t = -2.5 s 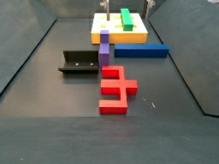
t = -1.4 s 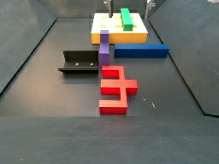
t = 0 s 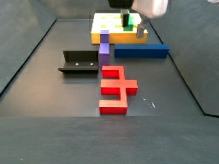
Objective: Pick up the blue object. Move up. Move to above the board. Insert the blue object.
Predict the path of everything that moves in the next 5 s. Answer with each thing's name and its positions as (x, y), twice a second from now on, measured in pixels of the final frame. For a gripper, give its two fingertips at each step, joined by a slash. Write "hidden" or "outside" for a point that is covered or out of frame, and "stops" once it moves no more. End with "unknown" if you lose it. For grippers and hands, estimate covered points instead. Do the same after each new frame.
long blue block: (141, 51) (141, 51) (141, 51) (141, 51) (142, 52) (141, 52) (142, 52) (143, 51) (145, 41) (150, 15) hidden
gripper: (124, 26)/(138, 36) (136, 33)/(144, 44) (138, 37)/(144, 49) (138, 46)/(144, 57) (143, 47)/(148, 59) (144, 50)/(146, 55) (145, 50)/(147, 55) (146, 48)/(148, 53) (147, 38)/(150, 43) (155, 8)/(158, 11) outside

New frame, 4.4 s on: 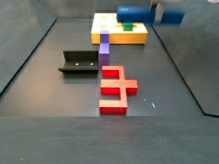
long blue block: (150, 15) hidden hidden hidden hidden hidden hidden hidden (107, 1) (107, 9) (109, 16)
gripper: (152, 16)/(156, 20) outside outside outside outside outside outside outside outside (103, 7)/(111, 7) (104, 13)/(112, 13)

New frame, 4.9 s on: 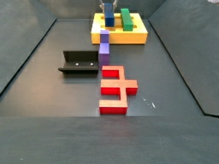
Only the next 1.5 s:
long blue block: (109, 15) (109, 18) (111, 20) (111, 21)
gripper: (104, 12)/(112, 12) (105, 15)/(112, 15) (106, 17)/(113, 17) (106, 18)/(114, 18)

